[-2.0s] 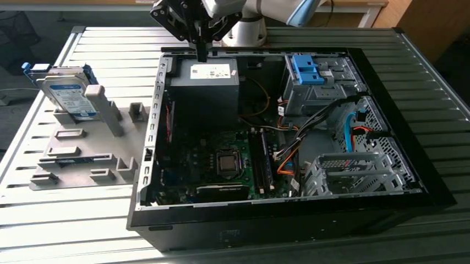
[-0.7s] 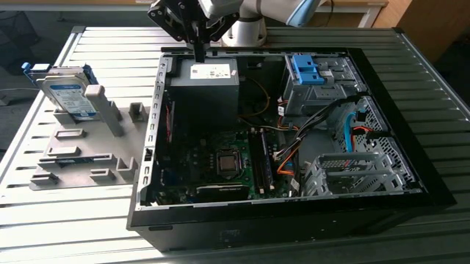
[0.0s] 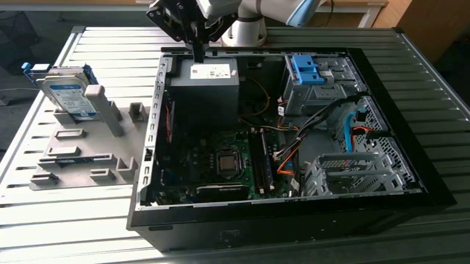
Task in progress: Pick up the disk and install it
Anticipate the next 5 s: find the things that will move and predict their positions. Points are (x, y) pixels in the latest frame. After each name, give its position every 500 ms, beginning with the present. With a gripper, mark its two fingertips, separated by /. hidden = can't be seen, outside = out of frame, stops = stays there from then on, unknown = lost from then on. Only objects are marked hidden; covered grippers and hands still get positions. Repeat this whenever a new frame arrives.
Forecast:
gripper: (201, 61)/(201, 61) (201, 61)/(200, 61) (200, 61)/(200, 61) (200, 61)/(199, 61) (199, 61)/(199, 61) (198, 61)/(198, 61) (197, 62)/(197, 62) (195, 62)/(195, 62) (192, 62)/(191, 62) (189, 62)/(189, 62) (188, 62)/(187, 62)

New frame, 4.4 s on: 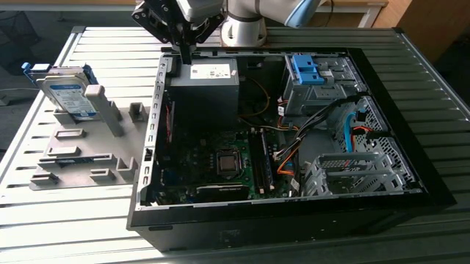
gripper: (190, 62)/(189, 62) (188, 62)/(188, 62) (186, 63)/(186, 63) (185, 63)/(184, 63) (183, 63)/(183, 63) (181, 63)/(181, 63) (180, 63)/(180, 63) (180, 63)/(180, 63) (176, 64)/(176, 64) (172, 64)/(171, 64) (168, 64)/(168, 64)

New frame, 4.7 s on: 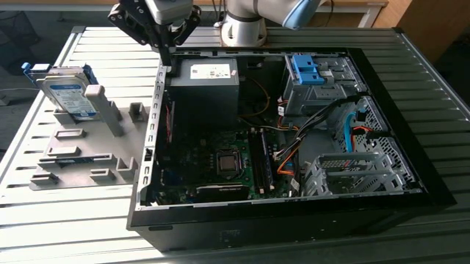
gripper: (170, 64)/(170, 64) (167, 64)/(166, 64) (164, 64)/(163, 64) (162, 64)/(162, 64) (161, 64)/(161, 64) (160, 65)/(160, 65) (160, 65)/(159, 65) (159, 65)/(159, 65) (158, 66)/(157, 66) stops

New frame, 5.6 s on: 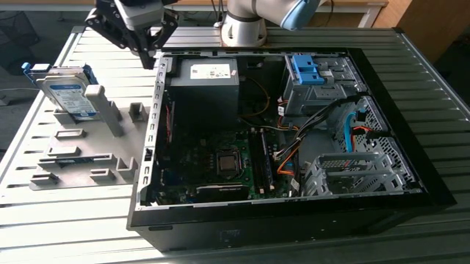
gripper: (152, 67)/(152, 67) (150, 67)/(150, 67) (146, 68)/(146, 68) (142, 68)/(142, 68) (142, 68)/(141, 68) (142, 68)/(141, 68) (141, 68)/(141, 68) (136, 68)/(136, 68) (135, 64)/(135, 64) (127, 63)/(126, 63) (119, 62)/(118, 62)

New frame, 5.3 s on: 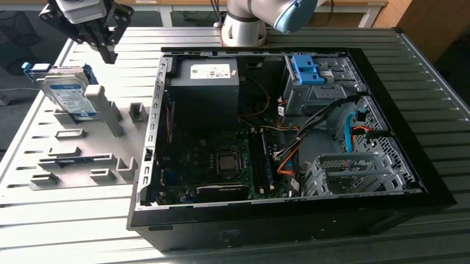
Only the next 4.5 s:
gripper: (114, 62)/(114, 62) (111, 61)/(111, 61) (110, 61)/(110, 61) (110, 61)/(110, 61) (108, 61)/(108, 61) (106, 61)/(106, 61) (105, 61)/(104, 61) (96, 61)/(96, 61) stops

